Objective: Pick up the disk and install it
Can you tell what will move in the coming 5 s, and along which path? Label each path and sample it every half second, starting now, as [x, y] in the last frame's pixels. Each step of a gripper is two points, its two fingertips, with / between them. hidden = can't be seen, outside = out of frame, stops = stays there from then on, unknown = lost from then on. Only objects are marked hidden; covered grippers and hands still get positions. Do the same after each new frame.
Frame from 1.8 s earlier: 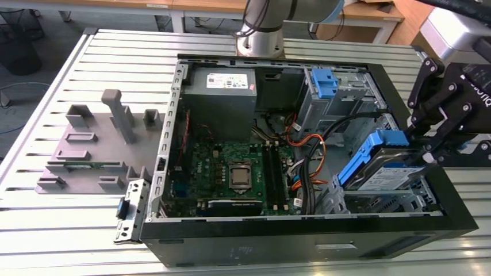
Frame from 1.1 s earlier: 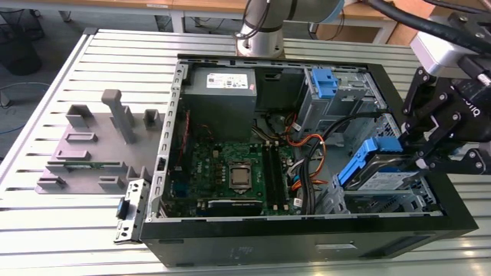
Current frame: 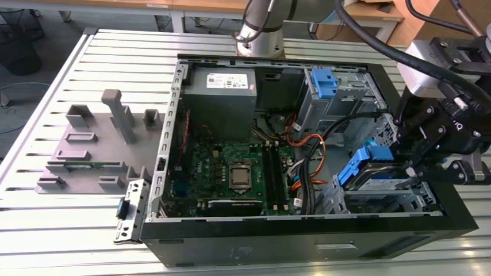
hard drive in blue caddy: [373, 172] [372, 173] [371, 175] [370, 179] [369, 182] [367, 186] stops

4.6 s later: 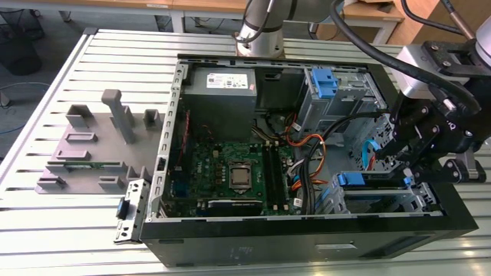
gripper: [382, 167]/[391, 187] [381, 165]/[390, 185] [379, 162]/[388, 182] [380, 161]/[390, 181] [380, 162]/[389, 181] [378, 160]/[386, 180] [375, 157]/[383, 176] [374, 158]/[382, 176] [375, 160]/[384, 179] [376, 163]/[385, 182] [375, 166]/[384, 185]

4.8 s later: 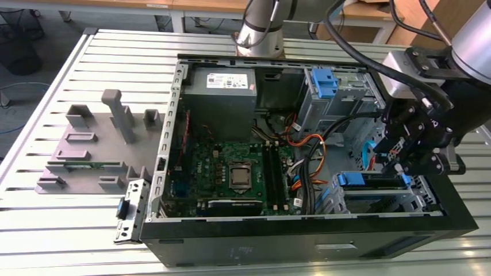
gripper: [376, 165]/[384, 184] [374, 168]/[382, 186] [374, 168]/[382, 187] [373, 168]/[381, 187] [371, 168]/[379, 187] [370, 168]/[378, 187] [371, 171]/[380, 190] [372, 173]/[381, 193] [372, 173]/[381, 193] [372, 173]/[381, 193] [374, 177]/[379, 189]

